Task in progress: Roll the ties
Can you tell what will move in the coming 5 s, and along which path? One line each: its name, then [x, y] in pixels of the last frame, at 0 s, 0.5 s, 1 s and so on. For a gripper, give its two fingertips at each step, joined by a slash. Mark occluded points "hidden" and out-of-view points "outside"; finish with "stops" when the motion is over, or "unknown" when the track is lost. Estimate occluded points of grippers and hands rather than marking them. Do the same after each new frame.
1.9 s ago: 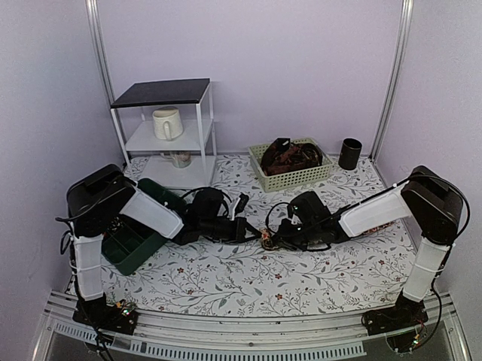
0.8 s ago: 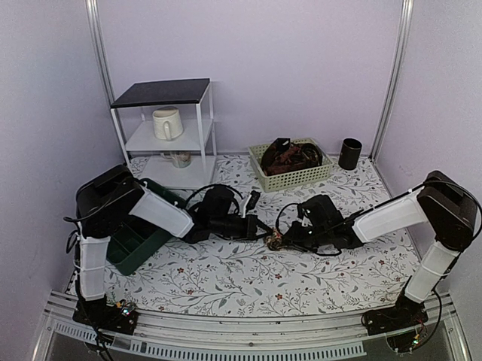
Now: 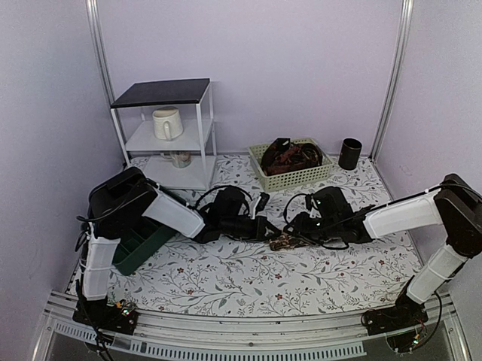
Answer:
brown floral patterned tie: [325, 235] [325, 235] [318, 236] stops
robot's left gripper: [280, 234]/[280, 234] [274, 234]/[277, 234] [244, 234]/[255, 243] [246, 244]/[256, 259] [253, 248]/[258, 258] [254, 249]/[257, 259] [252, 247]/[257, 261] [237, 252]/[241, 260] [248, 256]/[248, 256] [259, 256]/[259, 256] [261, 250]/[261, 250]
robot's right gripper: [284, 229]/[292, 233] [281, 237]/[285, 239] [267, 243]/[271, 245] [264, 245]/[268, 248] [264, 246]/[269, 248] [264, 245]/[270, 249] [267, 247]/[270, 248] stops

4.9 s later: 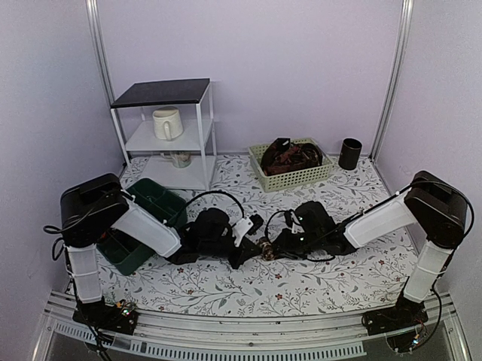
robot's left gripper: [261, 251]/[261, 251] [262, 250]/[262, 250] [265, 250]/[265, 250] [266, 251]/[266, 251] [267, 251]/[267, 251] [267, 250]/[267, 250] [267, 250]/[267, 250] [259, 247]/[262, 252] [256, 242]/[262, 251] [258, 240]/[266, 252] [261, 237]/[269, 250]
robot's right gripper: [268, 249]/[271, 251] [268, 250]/[272, 252] [274, 248]/[276, 249] [277, 249]/[282, 251] [281, 246]/[289, 249] [274, 239]/[288, 245] [268, 242]/[279, 247] [268, 244]/[275, 248] [275, 246]/[282, 251] [277, 244]/[287, 250] [280, 246]/[286, 250]

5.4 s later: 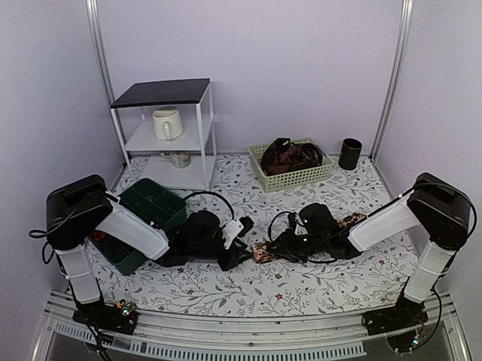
brown floral patterned tie: [312, 238] [308, 239] [305, 240] [303, 241] [302, 242] stops
robot's left gripper: [246, 247]/[252, 255] [247, 245]/[248, 245] [256, 255]/[256, 255] [257, 254]/[257, 254] [256, 253]/[257, 253] [246, 244]/[256, 259] [243, 243]/[249, 264] [244, 237]/[247, 265] [250, 244]/[251, 261] [251, 243]/[252, 263] [233, 255]/[234, 259]
robot's right gripper: [267, 249]/[273, 253] [258, 253]/[264, 257] [258, 253]/[265, 258] [260, 249]/[270, 253] [258, 250]/[266, 252] stops

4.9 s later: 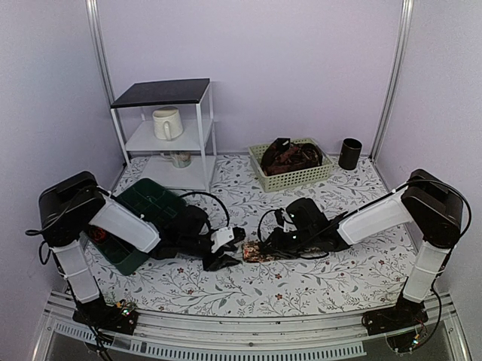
brown floral patterned tie: [299, 244] [299, 244] [300, 243] [302, 243] [303, 243] [305, 242] [307, 241] [310, 240] [312, 239] stops
robot's left gripper: [235, 249]/[238, 262] [238, 254]/[238, 254] [246, 254]/[246, 254] [250, 252]/[250, 252] [254, 246]/[254, 246] [256, 243]/[257, 245] [259, 241]/[260, 245] [262, 239]/[263, 243] [267, 240]/[268, 244] [273, 239]/[275, 243] [264, 226]/[270, 239]
robot's right gripper: [260, 249]/[265, 250] [261, 249]/[265, 251] [262, 248]/[267, 250] [264, 249]/[268, 251] [264, 250]/[268, 251] [267, 249]/[271, 250] [274, 249]/[276, 249] [277, 247]/[278, 247] [284, 241]/[292, 244] [278, 236]/[288, 240] [279, 242]/[284, 244]

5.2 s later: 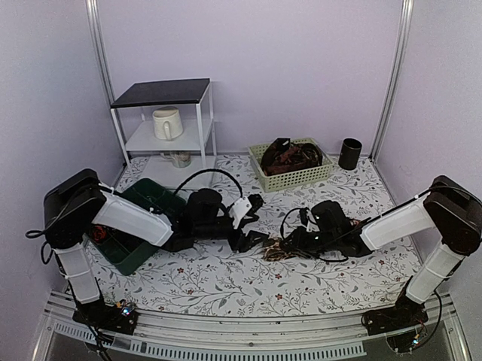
brown floral patterned tie: [315, 239] [315, 239] [315, 239] [314, 239] [312, 240] [312, 240] [312, 239] [311, 240] [308, 242] [303, 243] [297, 245]
robot's left gripper: [257, 218]/[267, 236] [265, 234]/[272, 256] [272, 239]/[276, 260] [274, 246]/[275, 261] [254, 240]/[257, 257] [254, 250]/[254, 251] [262, 252]/[262, 253] [264, 252]/[264, 252] [266, 242]/[267, 242] [265, 239]/[266, 241] [231, 229]/[231, 229]
robot's right gripper: [280, 245]/[285, 247] [282, 245]/[287, 248] [282, 245]/[287, 248] [281, 247]/[286, 250] [277, 246]/[281, 249] [278, 245]/[283, 248] [280, 246]/[285, 248] [278, 246]/[283, 248] [274, 252]/[279, 254] [274, 250]/[279, 252] [270, 250]/[275, 251]

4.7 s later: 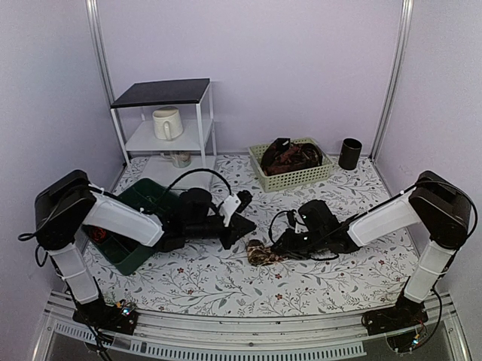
robot's left gripper: [253, 225]/[255, 227] [222, 246]/[223, 246] [229, 255]/[230, 255] [231, 254]/[231, 255] [239, 257]/[239, 258] [247, 256]/[247, 256] [243, 262]/[244, 262] [259, 250]/[259, 250] [265, 249]/[265, 249] [267, 248]/[267, 248] [269, 248]/[269, 248]
robot's right gripper: [271, 249]/[276, 251] [269, 249]/[275, 251] [258, 244]/[270, 248] [253, 250]/[264, 253] [256, 250]/[265, 252] [261, 250]/[270, 252] [261, 250]/[270, 252] [268, 249]/[274, 250] [275, 251]/[280, 252] [280, 251]/[283, 251] [282, 241]/[290, 244]

